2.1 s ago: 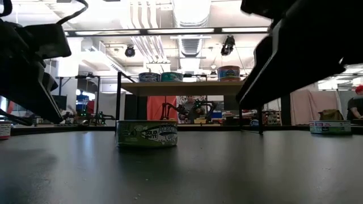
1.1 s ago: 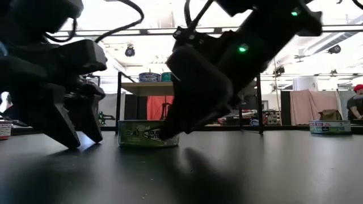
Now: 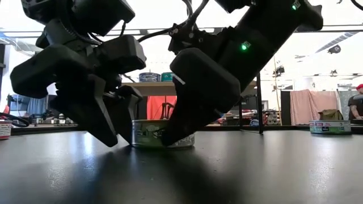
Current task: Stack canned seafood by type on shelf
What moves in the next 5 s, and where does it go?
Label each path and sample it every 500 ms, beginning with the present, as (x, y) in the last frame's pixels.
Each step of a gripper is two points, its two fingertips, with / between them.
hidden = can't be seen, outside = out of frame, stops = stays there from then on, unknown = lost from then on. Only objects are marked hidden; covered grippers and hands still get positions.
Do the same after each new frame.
green albacore tuna can: (163, 134) (166, 135) (168, 135) (169, 134) (169, 133) (170, 131) (170, 132) (171, 133) (172, 134) (174, 134) (172, 114)
left gripper: (112, 146)/(133, 144) (116, 143)/(136, 144) (122, 143)/(139, 143) (126, 143)/(140, 142) (125, 142)/(138, 142) (125, 142)/(137, 142) (118, 139)/(129, 138) (123, 141)/(128, 139) (135, 142)/(139, 140) (143, 143)/(147, 141) (140, 123)/(144, 121)
right gripper: (164, 145)/(179, 135) (163, 144)/(193, 135) (162, 144)/(197, 137) (161, 144)/(199, 138) (160, 143)/(198, 138) (160, 142)/(197, 138) (161, 142)/(198, 138) (162, 143)/(198, 138) (165, 146)/(198, 136) (167, 148)/(199, 135) (164, 125)/(196, 117)

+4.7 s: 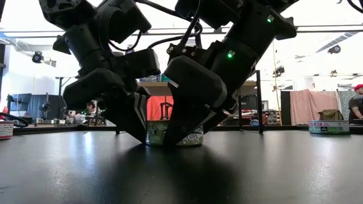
green albacore tuna can: (175, 134) (171, 100) (167, 67) (169, 61) (172, 65) (174, 77) (171, 77) (158, 75) (150, 72) (149, 72) (151, 74)
left gripper: (144, 143)/(147, 141) (138, 110)/(142, 108) (132, 76)/(136, 75) outside outside outside (142, 22)/(142, 16) (156, 61)/(158, 59) (148, 66)/(151, 64) (143, 69)/(146, 67) (144, 71)/(147, 69)
right gripper: (167, 148)/(200, 135) (161, 109)/(194, 105) (156, 69)/(189, 76) (157, 63)/(186, 69) (160, 69)/(185, 70) (162, 80)/(187, 80) (159, 81)/(184, 80) (150, 80)/(173, 80) (141, 75)/(165, 79) (141, 75)/(164, 78) (144, 79)/(167, 79)

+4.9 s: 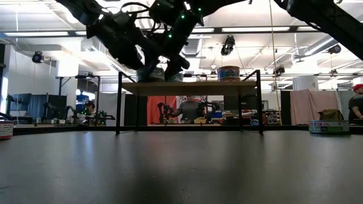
green albacore tuna can: (150, 74) (153, 75) (150, 77) (149, 77) (145, 77) stops
left gripper: (144, 71)/(147, 69) (145, 71)/(148, 70) (142, 73)/(145, 71) (143, 27)/(145, 26) outside outside outside outside (78, 44)/(95, 31) outside outside
right gripper: (143, 79)/(166, 79) (149, 79)/(169, 79) (159, 83)/(171, 81) (166, 77)/(174, 76) (156, 74)/(160, 73) (146, 67)/(149, 66) (180, 49)/(184, 48) (240, 28)/(243, 27) (292, 29)/(296, 27) (334, 62)/(338, 60) (336, 43)/(341, 42)

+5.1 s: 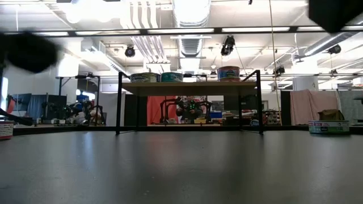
green albacore tuna can: hidden (39, 137) (58, 139) (81, 141) (90, 142) (63, 140) (54, 139) (68, 139) (96, 137) (114, 136) (116, 136)
left gripper: outside (46, 79)/(50, 76) (32, 104)/(38, 102) (14, 135)/(24, 134) (5, 147)/(17, 146) (2, 136)/(6, 134) (3, 134)/(6, 132) (7, 144)/(17, 143) (22, 152)/(34, 152) (16, 154)/(29, 153) (9, 155)/(22, 155)
right gripper: (331, 33)/(336, 32) (334, 88)/(344, 88) (292, 94)/(303, 96) (238, 89)/(249, 91) (148, 118)/(188, 133) (129, 121)/(166, 129) (116, 114)/(151, 110) (66, 122)/(121, 116) (77, 135)/(116, 123) (73, 107)/(126, 108) (52, 74)/(114, 93)

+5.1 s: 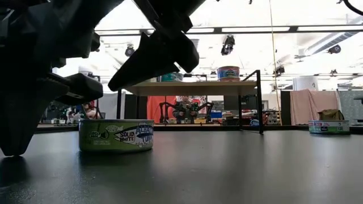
green albacore tuna can: (116, 136) (116, 136) (116, 136) (108, 137) (100, 137) (98, 133) (115, 93) (123, 50) (133, 53) (141, 61) (144, 65)
left gripper: (7, 156)/(20, 155) (36, 144)/(47, 143) (65, 132)/(73, 131) (67, 133)/(75, 132) (69, 135)/(77, 133) (72, 132)/(80, 130) (78, 92)/(85, 90) (87, 52)/(92, 49) (91, 41)/(95, 39) (106, 32)/(109, 29) (127, 44)/(130, 41)
right gripper: (48, 67)/(111, 90) (79, 87)/(139, 103) (111, 108)/(167, 117) (92, 126)/(155, 126) (73, 145)/(144, 135) (64, 153)/(138, 138) (92, 105)/(148, 103) (107, 54)/(144, 58) (121, 57)/(149, 59) (129, 64)/(154, 66) (134, 68)/(156, 69)

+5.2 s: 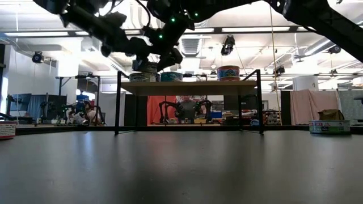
green albacore tuna can: (145, 67) (144, 67) (144, 67) (143, 67) (142, 66) (140, 66) (139, 66) (139, 65) stops
left gripper: (135, 54)/(138, 53) (135, 58)/(138, 57) (134, 61)/(137, 59) (133, 61)/(136, 59) (132, 61)/(135, 59) (129, 62)/(133, 60) (128, 63)/(132, 61) (125, 62)/(129, 59) (122, 59)/(126, 57) (123, 61)/(128, 58) (124, 61)/(129, 58)
right gripper: (136, 70)/(157, 71) (135, 71)/(157, 72) (134, 71)/(156, 73) (133, 70)/(156, 74) (132, 70)/(155, 76) (131, 70)/(154, 77) (135, 67)/(156, 74) (147, 63)/(164, 67) (152, 62)/(169, 64) (147, 61)/(165, 66) (143, 61)/(162, 67)

